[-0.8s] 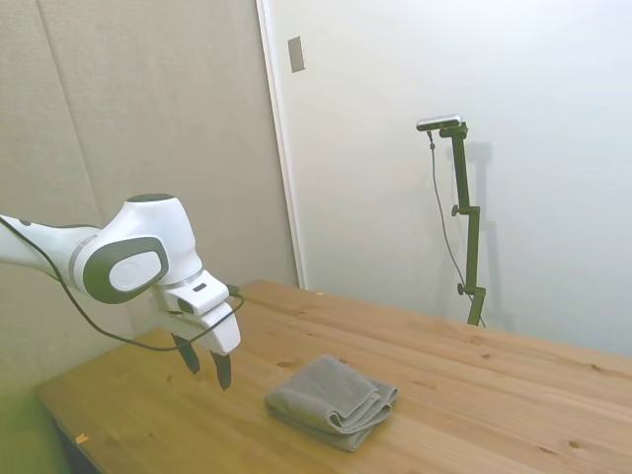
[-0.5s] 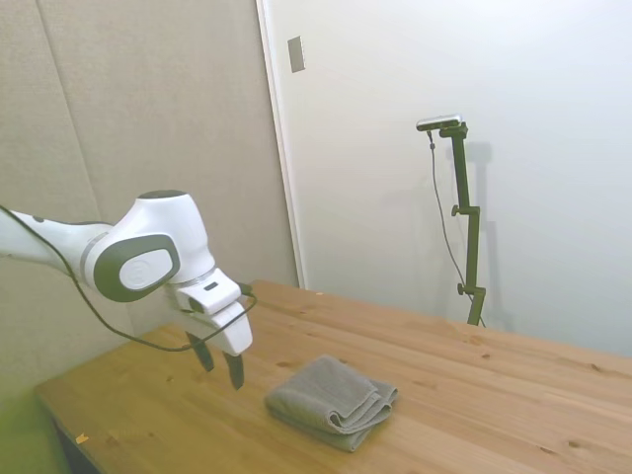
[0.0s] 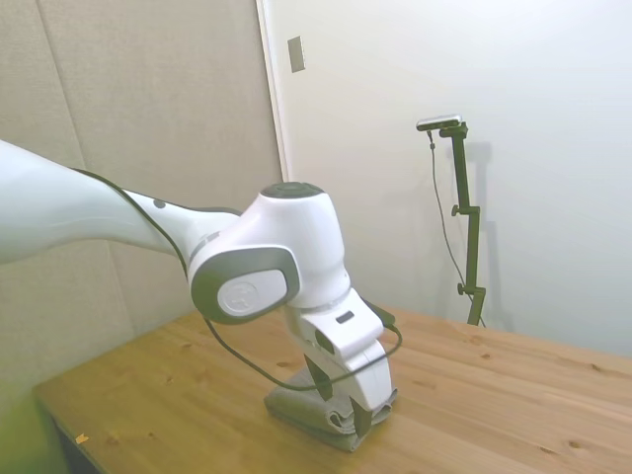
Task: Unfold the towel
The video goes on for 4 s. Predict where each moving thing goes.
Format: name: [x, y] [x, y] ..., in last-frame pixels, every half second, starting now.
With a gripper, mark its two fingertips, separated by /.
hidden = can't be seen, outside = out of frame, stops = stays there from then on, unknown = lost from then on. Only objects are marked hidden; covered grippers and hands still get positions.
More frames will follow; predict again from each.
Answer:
gray towel: [332, 403] [332, 403] [332, 403] [332, 403] [332, 403] [331, 404] [327, 398] [308, 386] [291, 390]
gripper: [361, 428]/[329, 395] [365, 439]/[330, 403] [360, 442]/[325, 406] [352, 440]/[317, 405] [337, 436]/[306, 406] [330, 426]/[314, 412] [319, 368]/[319, 367] [252, 311]/[252, 311] [208, 352]/[208, 352]

